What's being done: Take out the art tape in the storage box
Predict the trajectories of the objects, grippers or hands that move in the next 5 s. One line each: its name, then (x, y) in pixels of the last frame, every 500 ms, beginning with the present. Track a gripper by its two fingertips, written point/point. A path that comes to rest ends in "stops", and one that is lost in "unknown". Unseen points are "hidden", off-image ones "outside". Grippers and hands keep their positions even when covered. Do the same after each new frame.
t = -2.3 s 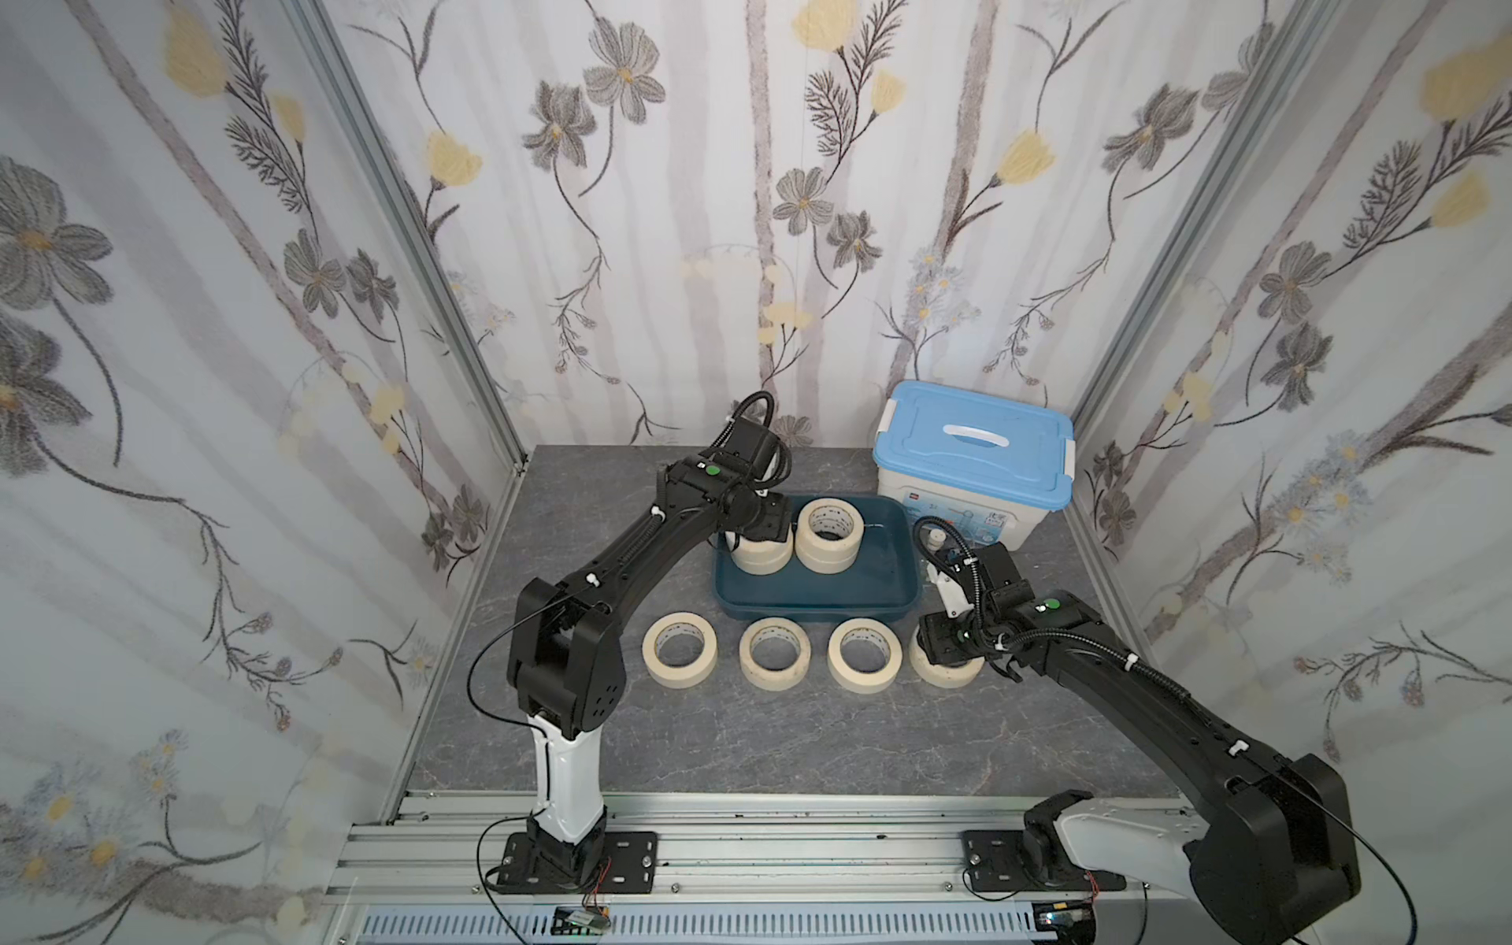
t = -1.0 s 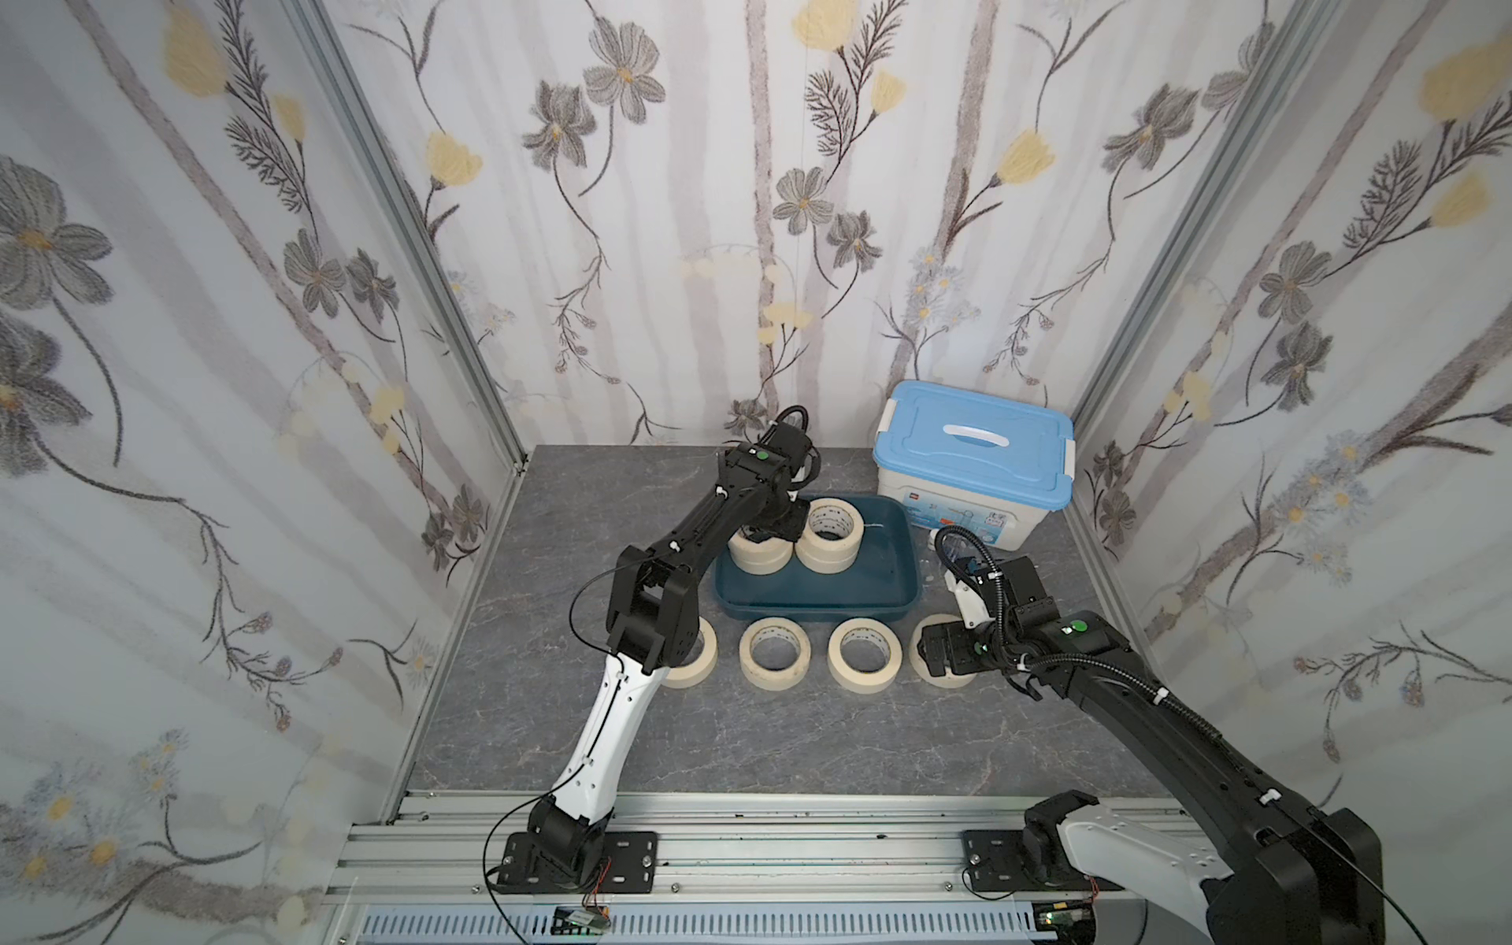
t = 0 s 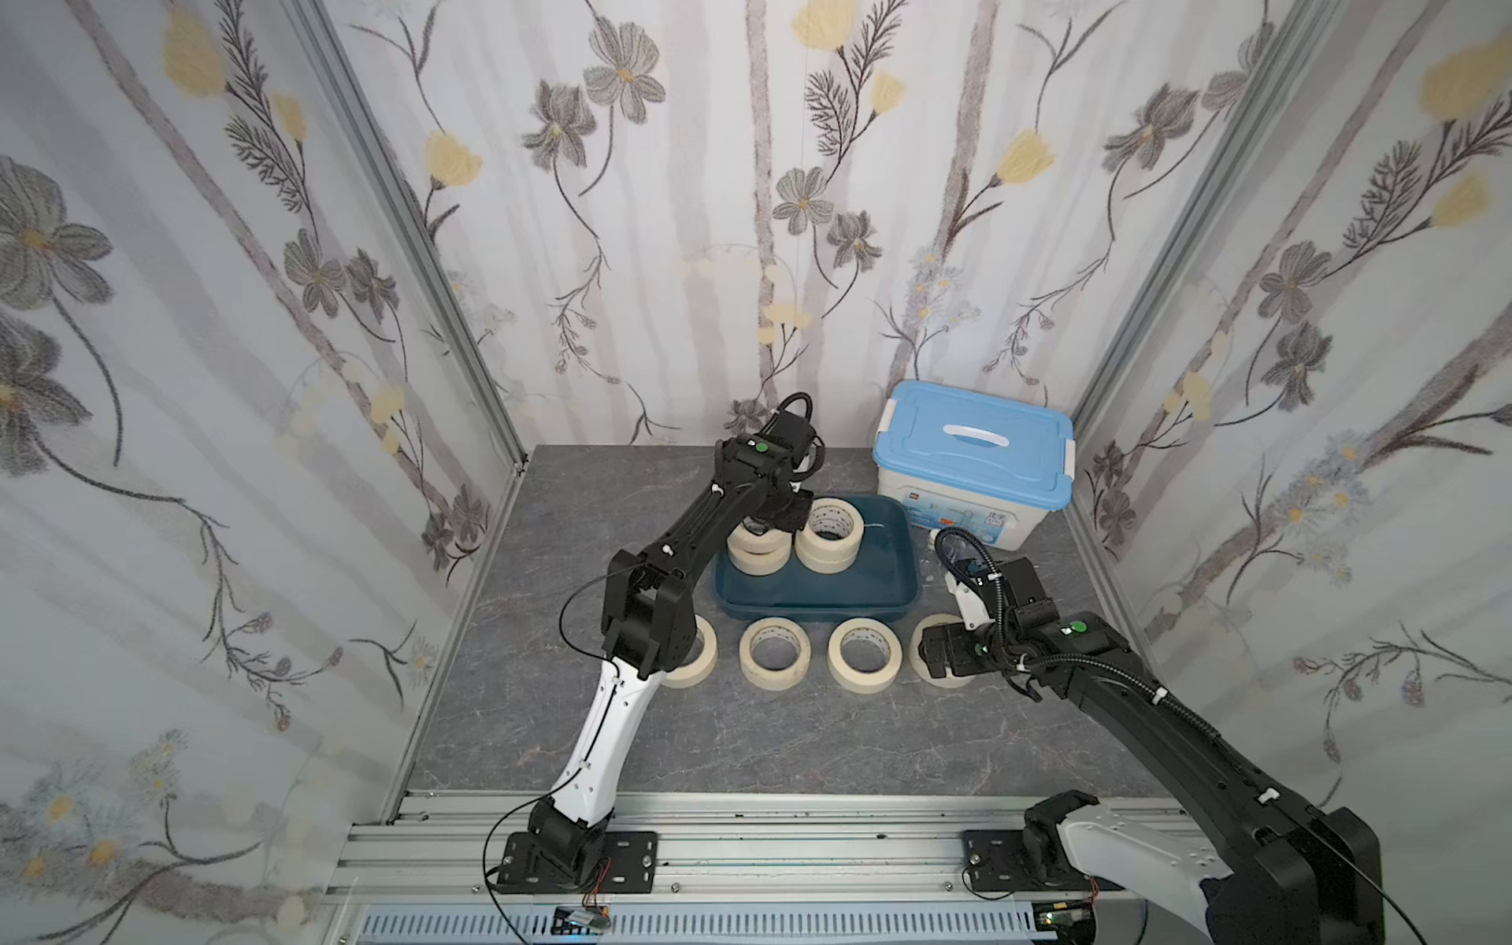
cream tape roll: (758, 532) (756, 543) (721, 584) (679, 646) (659, 693) (657, 732) stops
left gripper: (777, 522)/(791, 527) (775, 536)/(791, 541) (742, 581)/(758, 586) (700, 637)/(717, 641) (680, 687)/(696, 692) (671, 718)/(688, 723) (667, 734)/(688, 733) (665, 736)/(693, 732) (669, 719)/(703, 716) (688, 676)/(722, 676) (735, 594)/(765, 596)

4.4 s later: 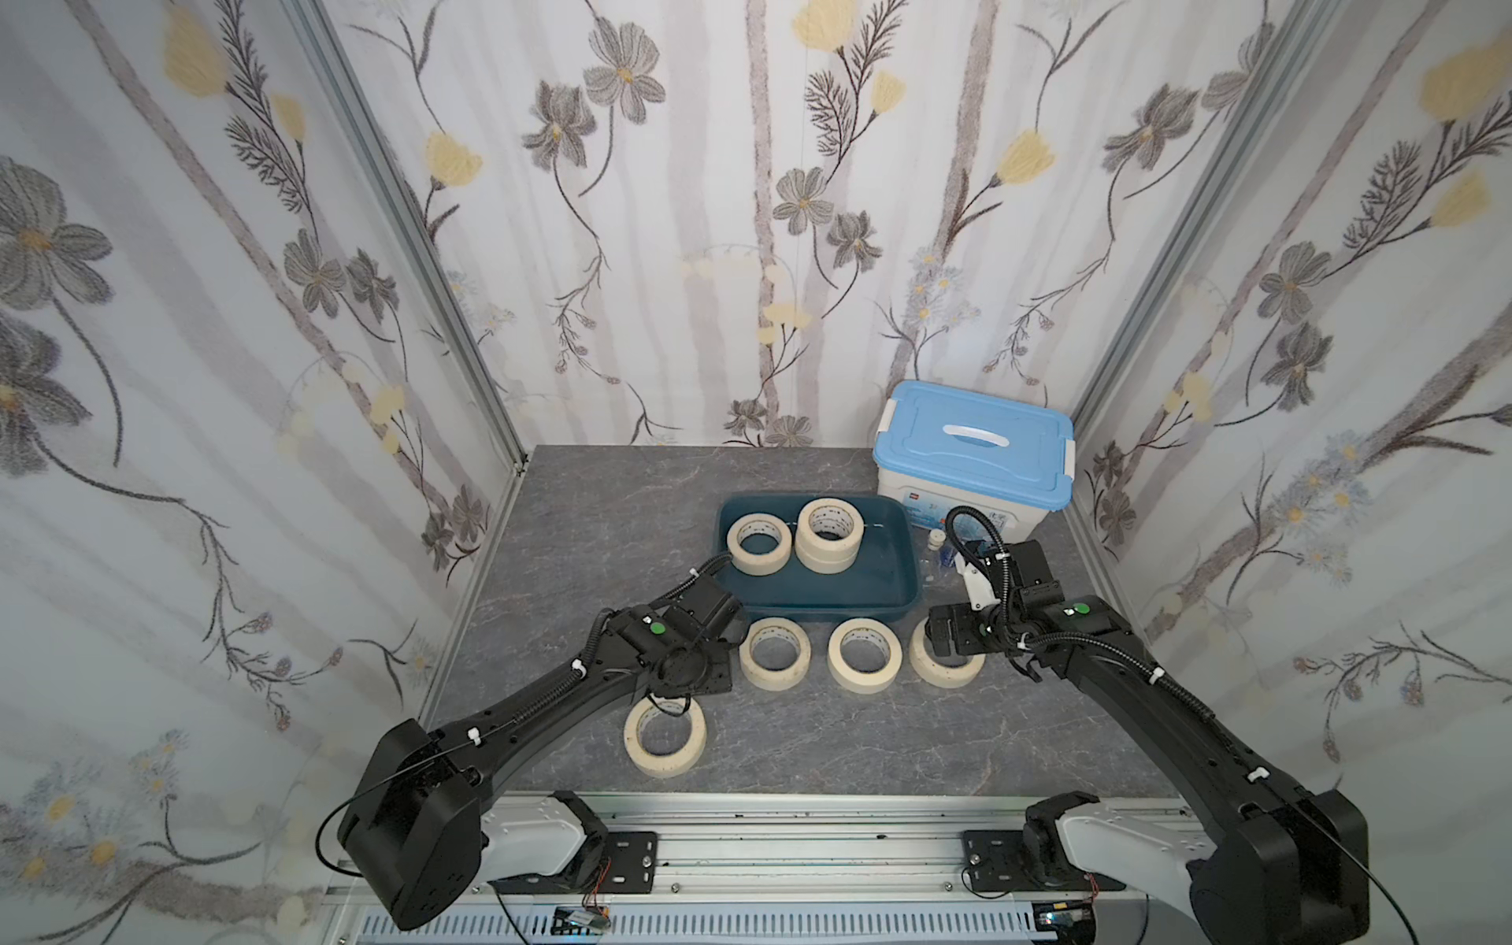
left gripper: (678, 692)/(714, 692) (726, 611)/(756, 612) (761, 563)/(789, 569) (770, 546)/(798, 553) (770, 541)/(798, 548) (771, 541)/(795, 548) (772, 541)/(789, 546) (772, 532)/(789, 536) (775, 524)/(791, 529) (773, 538)/(789, 543) (772, 573)/(789, 580)

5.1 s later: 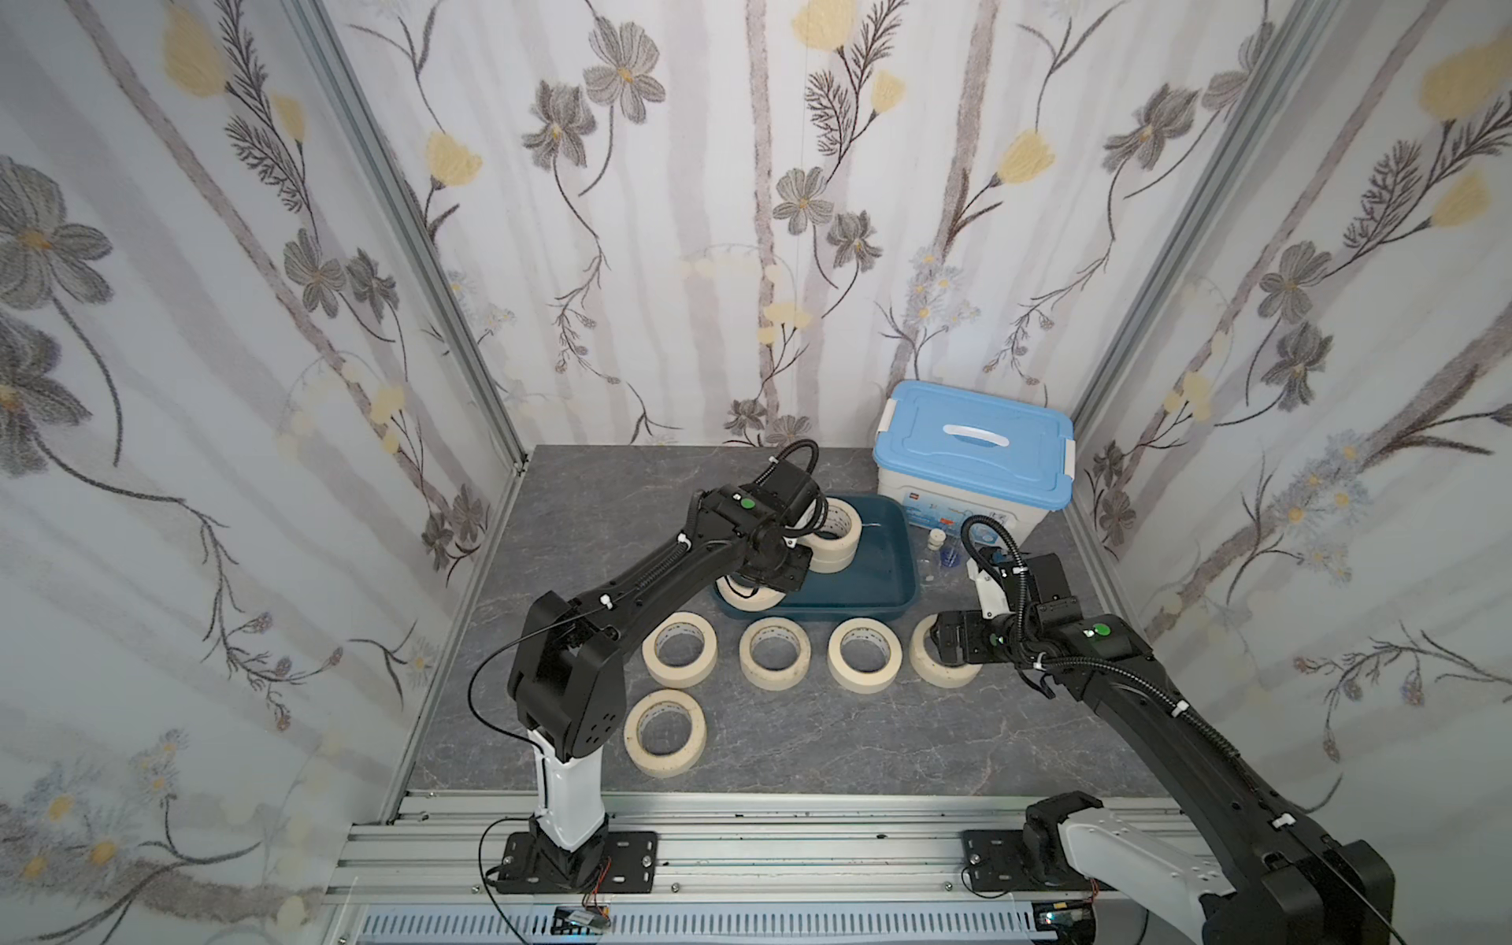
cream tape roll: (751, 579) (756, 628) (767, 674) (776, 704) (776, 719) (776, 728) stops
left gripper: (772, 581)/(789, 588) (777, 631)/(794, 638) (791, 679)/(808, 686) (800, 710)/(816, 717) (799, 726)/(816, 733) (800, 735)/(817, 742) (797, 745)/(813, 752) (792, 745)/(819, 754) (791, 738)/(822, 747) (780, 706)/(810, 716) (759, 667)/(790, 676)
right gripper: (936, 638)/(954, 659) (933, 636)/(952, 657) (930, 635)/(949, 656) (928, 633)/(946, 654) (926, 632)/(945, 654) (926, 630)/(945, 652) (924, 629)/(943, 650) (924, 628)/(943, 650) (924, 626)/(943, 648) (912, 602)/(931, 621) (878, 569)/(898, 585)

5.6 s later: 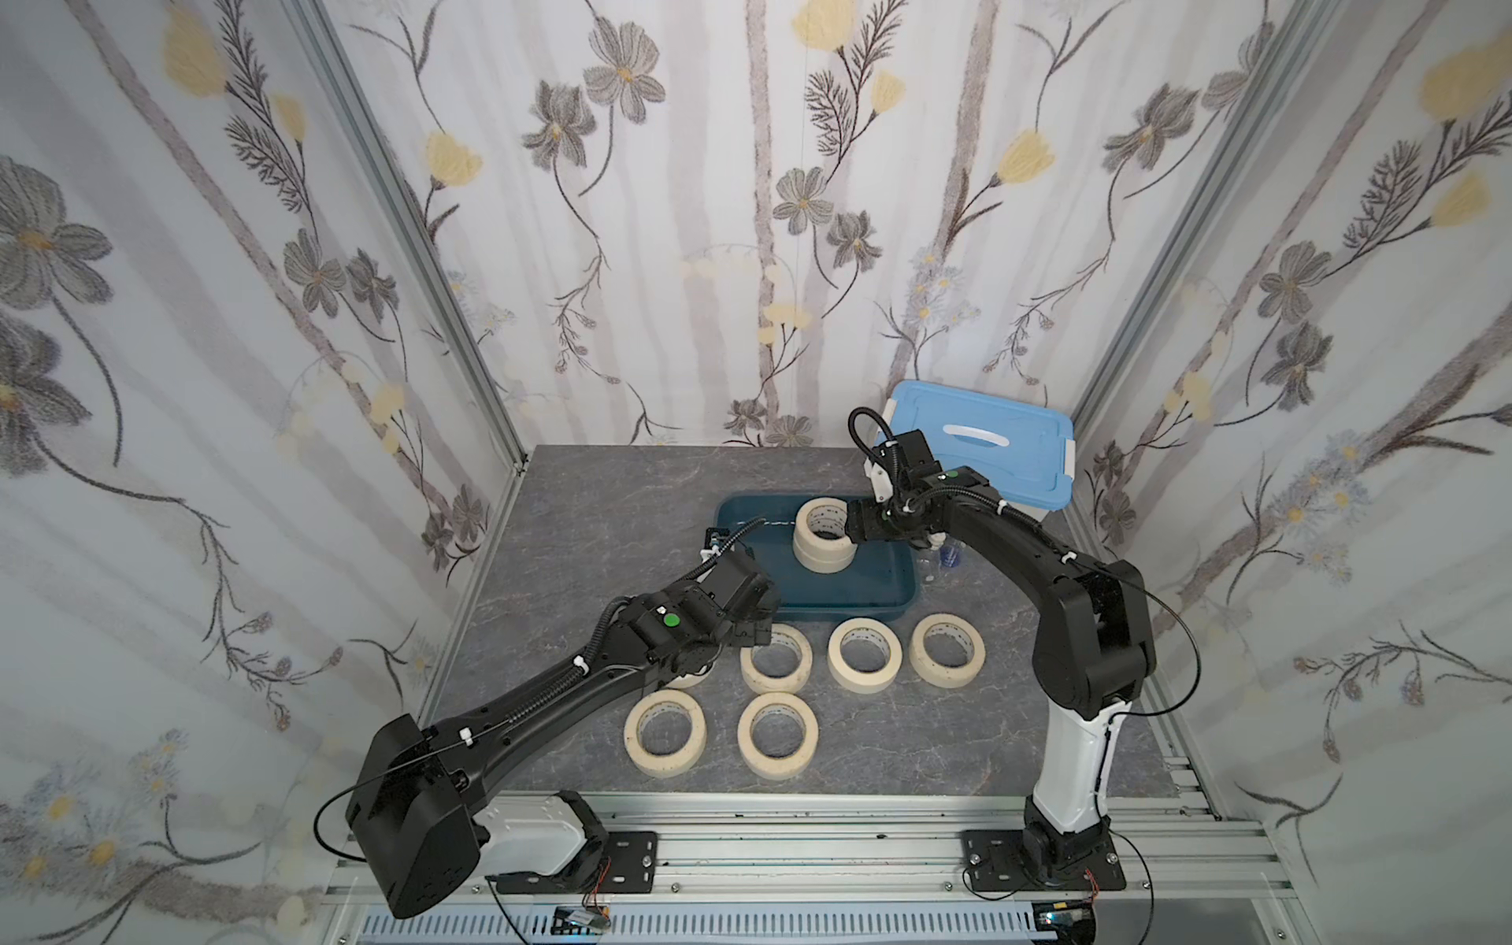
cream tape roll: (827, 529) (827, 529) (828, 527) (831, 524) (840, 533) (858, 576) (881, 639) (888, 689) (887, 716) (882, 726) (877, 732)
right gripper: (843, 529)/(865, 541) (837, 520)/(861, 528) (842, 520)/(861, 526) (849, 519)/(863, 524) (860, 529)/(875, 533) (880, 572)/(897, 576) (905, 634)/(921, 639) (912, 681)/(929, 687) (911, 705)/(927, 713) (905, 714)/(922, 720) (898, 718)/(914, 723)

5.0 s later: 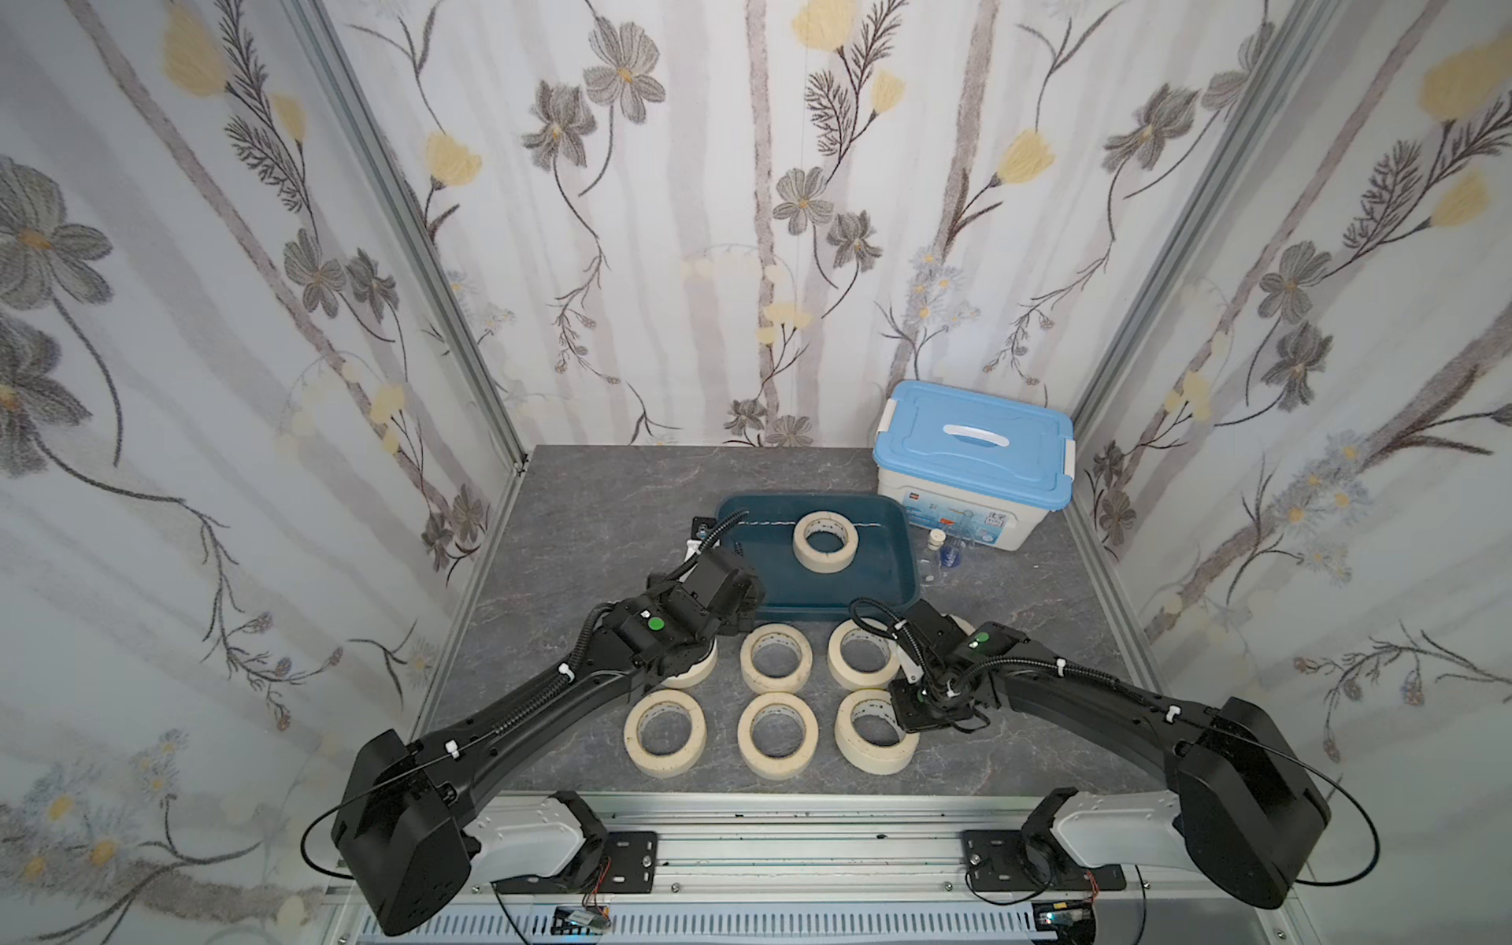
right gripper: (898, 718)/(914, 723) (895, 715)/(917, 724) (892, 709)/(918, 721) (888, 674)/(913, 685) (884, 619)/(907, 631) (855, 579)/(879, 588) (842, 551)/(866, 559) (837, 539)/(861, 546) stops

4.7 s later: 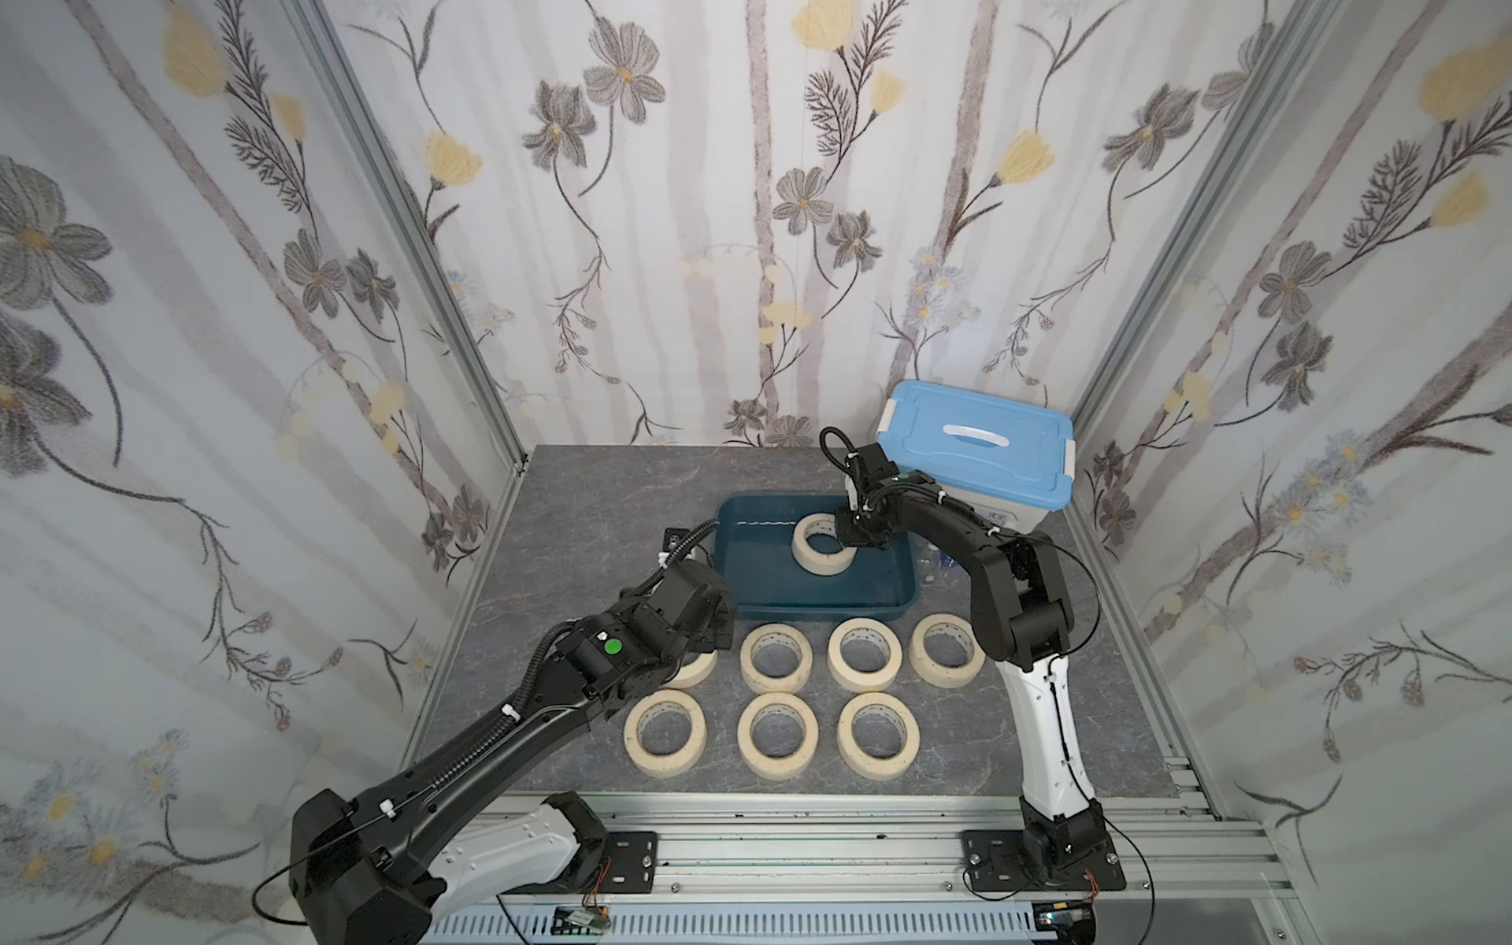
cream tape roll: (824, 543) (823, 537) (829, 542) (852, 572) (885, 614) (922, 662) (949, 698) (967, 719) (975, 728) stops
left gripper: (702, 636)/(732, 640) (702, 634)/(732, 639) (703, 631)/(734, 636) (707, 623)/(737, 628) (713, 615)/(742, 620) (713, 609)/(741, 614) stops
right gripper: (839, 539)/(855, 541) (840, 533)/(857, 535) (848, 537)/(865, 540) (872, 568)/(888, 573) (907, 613)/(924, 618) (945, 662)/(962, 667) (973, 698)/(989, 703) (985, 719)/(1001, 725) (986, 726)/(1003, 734) stops

